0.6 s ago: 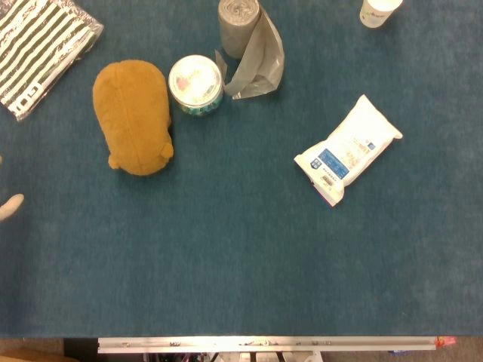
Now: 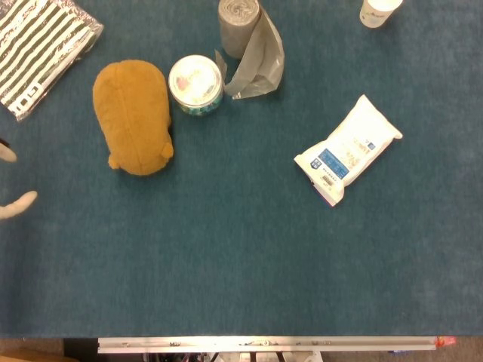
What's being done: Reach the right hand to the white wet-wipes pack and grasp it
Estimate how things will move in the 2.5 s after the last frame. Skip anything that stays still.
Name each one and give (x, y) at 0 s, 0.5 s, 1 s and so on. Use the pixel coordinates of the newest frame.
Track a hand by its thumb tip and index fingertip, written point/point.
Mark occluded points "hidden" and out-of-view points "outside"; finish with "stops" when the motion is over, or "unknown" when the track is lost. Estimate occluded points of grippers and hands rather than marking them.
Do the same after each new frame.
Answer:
left robot hand: (35, 194)/(15, 159) (59, 190)/(36, 168) (61, 177)/(40, 176) (40, 154)/(35, 181) (20, 146)/(26, 195) (17, 153)/(26, 204)
right robot hand: outside (422, 198)/(443, 177) (362, 198)/(378, 195) (327, 192)/(340, 205) (320, 200)/(341, 223) (329, 206)/(346, 233)

